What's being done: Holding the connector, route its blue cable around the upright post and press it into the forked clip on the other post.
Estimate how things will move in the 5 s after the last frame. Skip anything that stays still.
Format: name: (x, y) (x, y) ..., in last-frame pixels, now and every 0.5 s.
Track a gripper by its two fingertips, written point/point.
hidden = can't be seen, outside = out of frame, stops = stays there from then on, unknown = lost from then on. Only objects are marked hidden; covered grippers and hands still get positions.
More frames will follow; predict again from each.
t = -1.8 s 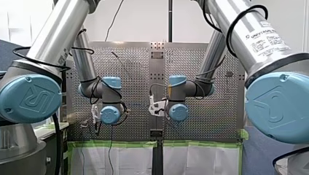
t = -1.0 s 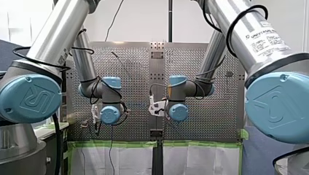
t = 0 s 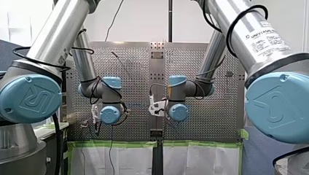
blue cable with connector: (116, 133) (116, 133) (116, 133) (116, 133) (115, 133) (115, 134) (114, 134) (113, 135) (113, 133) (113, 125) (114, 115)
left gripper: (130, 110)/(130, 112) (130, 110)/(130, 112) (130, 110)/(130, 112) (130, 110)/(130, 112) (130, 110)/(130, 112) (130, 110)/(130, 113) (130, 111)/(130, 113) (128, 114)/(128, 116) (128, 110)/(127, 113) (129, 96)/(129, 99) (127, 82)/(127, 84)
right gripper: (172, 106)/(172, 109) (172, 106)/(172, 109) (172, 106)/(172, 109) (172, 106)/(172, 109) (172, 108)/(172, 112) (171, 110)/(171, 114) (170, 113)/(170, 116) (170, 113)/(170, 116) (172, 112)/(172, 115) (172, 95)/(172, 98) (168, 75)/(168, 78)

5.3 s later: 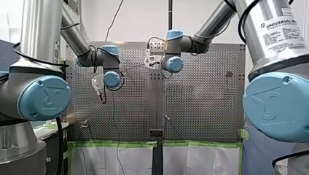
blue cable with connector: (115, 109) (107, 101) (101, 92) (100, 90) (98, 93) (102, 96) (108, 101) (110, 104) (112, 106) (115, 107) (117, 108)
left gripper: (125, 73)/(125, 75) (117, 56)/(117, 58) (113, 40)/(113, 42) (109, 37)/(109, 39) (108, 39)/(108, 41) (109, 44)/(109, 47) (109, 52)/(109, 54) (109, 58)/(109, 60) (109, 60)/(109, 63) (111, 63)/(111, 65) (112, 65)/(112, 67)
right gripper: (165, 62)/(165, 66) (162, 49)/(162, 52) (163, 46)/(163, 49) (162, 44)/(162, 48) (160, 46)/(160, 50) (160, 50)/(160, 53) (160, 55)/(160, 58) (159, 59)/(159, 62) (159, 60)/(159, 64) (162, 64)/(162, 67) (165, 69)/(165, 72)

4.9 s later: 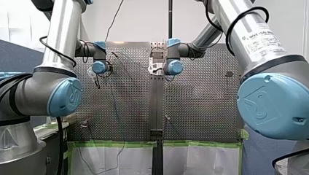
blue cable with connector: (116, 108) (118, 109) (118, 109) (120, 110) (122, 105) (125, 102) (127, 101) (129, 99) stops
right gripper: (165, 67)/(165, 71) (166, 74)/(166, 78) (169, 83)/(169, 87) (176, 101)/(176, 104) (182, 117)/(182, 121) (189, 133)/(189, 136) (196, 146)/(196, 149) (199, 149)/(199, 152) (201, 139)/(201, 142) (201, 126)/(201, 130) (201, 123)/(201, 126)

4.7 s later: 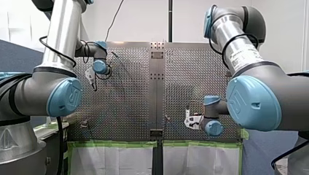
left gripper: (111, 69)/(111, 72) (110, 70)/(110, 72) (110, 70)/(110, 73) (110, 71)/(110, 73) (108, 63)/(107, 66) (106, 56)/(105, 58) (105, 48)/(104, 50) (109, 42)/(107, 43) (111, 42)/(109, 43) (111, 49)/(109, 50) (110, 49)/(108, 50)

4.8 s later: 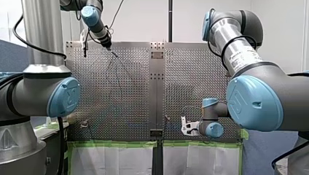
left gripper: (111, 50)/(109, 51) (108, 49)/(106, 50) (106, 48)/(104, 49) (107, 50)/(105, 51) (113, 55)/(111, 56) (119, 71)/(117, 72) (119, 68)/(117, 69) (120, 66)/(118, 68) (120, 61)/(119, 63) stops

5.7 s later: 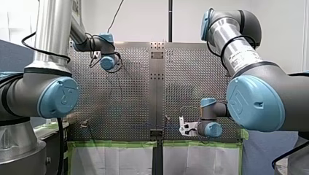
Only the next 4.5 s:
left gripper: (120, 61)/(119, 63) (122, 68)/(121, 70) (124, 75)/(123, 76) (124, 84)/(122, 86) (124, 91)/(123, 93) (125, 96)/(123, 98) (123, 101)/(121, 103) (123, 106)/(121, 107) (125, 111)/(123, 112) (127, 116)/(125, 117)

